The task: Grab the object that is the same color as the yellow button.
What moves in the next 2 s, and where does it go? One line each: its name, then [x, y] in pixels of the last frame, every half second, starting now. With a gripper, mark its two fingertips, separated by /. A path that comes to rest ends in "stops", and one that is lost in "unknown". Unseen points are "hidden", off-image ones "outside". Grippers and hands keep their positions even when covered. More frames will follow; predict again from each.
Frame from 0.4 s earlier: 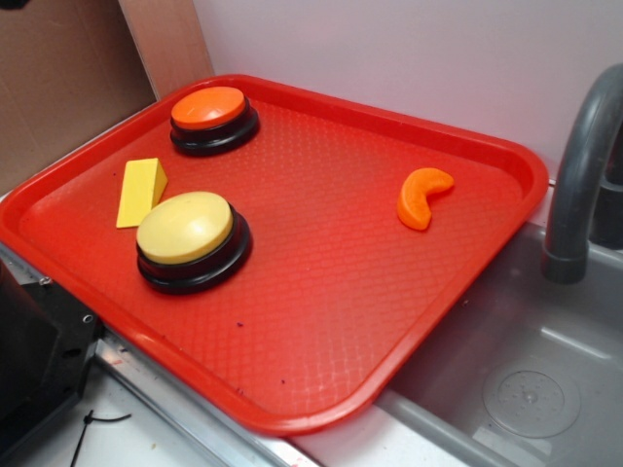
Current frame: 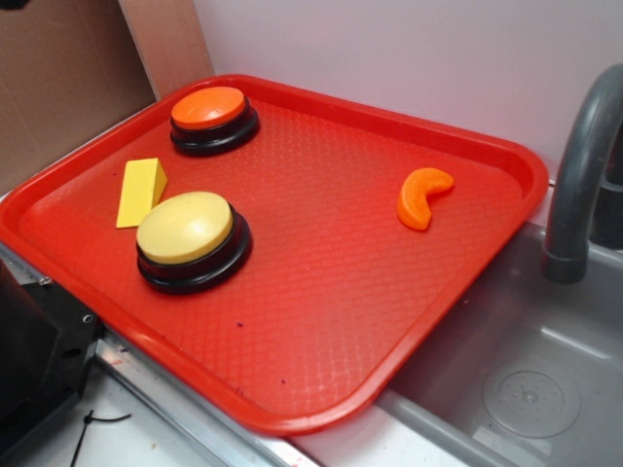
robot's right gripper: outside/[20, 5] [9, 56]/[76, 48] [56, 123]/[128, 110] [90, 160]/[158, 146] [125, 189]/[187, 176]

